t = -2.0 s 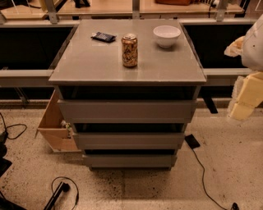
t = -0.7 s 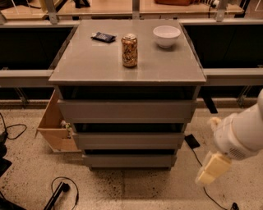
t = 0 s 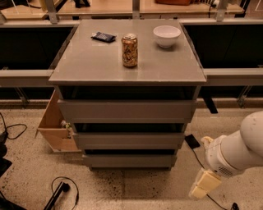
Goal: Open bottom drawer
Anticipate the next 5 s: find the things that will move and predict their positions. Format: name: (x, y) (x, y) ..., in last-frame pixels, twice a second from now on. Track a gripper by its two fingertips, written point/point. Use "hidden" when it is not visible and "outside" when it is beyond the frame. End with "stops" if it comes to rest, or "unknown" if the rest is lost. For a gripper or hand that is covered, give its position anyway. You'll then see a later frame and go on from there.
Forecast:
white gripper with yellow fingers: (203, 140)/(193, 196) (191, 143)/(181, 197) (169, 152)/(160, 201) (162, 153)/(153, 199) (155, 154)/(146, 196) (150, 156)/(141, 195) (148, 158)/(140, 196) (146, 158)/(137, 194) (146, 158)/(137, 194) (149, 157)/(142, 190) (151, 155)/(146, 187)

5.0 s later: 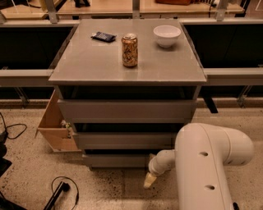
gray drawer: (129, 160) (129, 160) (129, 160) (129, 162) (129, 164) (129, 167) (129, 168) (129, 170) (129, 171) stops
white gripper with yellow fingers: (151, 155)/(146, 187) (150, 153)/(146, 183) (149, 154)/(146, 179) (150, 156)/(147, 176) (151, 162)/(149, 177) (153, 168)/(151, 178) (154, 171)/(152, 180) (154, 175)/(153, 184) (155, 176)/(154, 185) (156, 179)/(154, 188) (156, 180)/(155, 189)

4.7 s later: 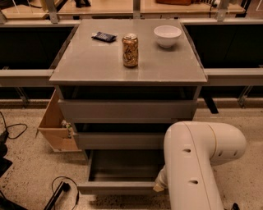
gray drawer: (129, 172) (129, 172) (129, 172) (129, 172) (129, 172) (129, 172) (129, 175) (129, 178) (129, 179) (129, 180) (129, 182)
white gripper with yellow fingers: (156, 180)/(155, 189) (156, 180)/(155, 189) (156, 179)/(155, 189) (158, 176)/(154, 194) (159, 174)/(152, 200) (160, 179)/(154, 203) (160, 185)/(156, 203) (160, 190)/(158, 201) (160, 192)/(159, 203) (162, 196)/(160, 206) (163, 199)/(162, 208)

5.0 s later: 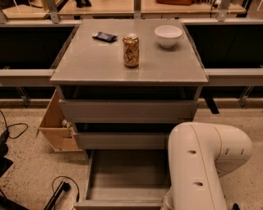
white gripper with yellow fingers: (163, 199)/(162, 208) (163, 199)/(162, 208) (164, 200)/(162, 208) (164, 201)/(163, 208) (165, 201)/(163, 208) (165, 202)/(164, 208) (165, 202)/(164, 208) (166, 203)/(165, 208) (166, 203)/(165, 208) (166, 203)/(165, 208) (167, 200)/(167, 208)

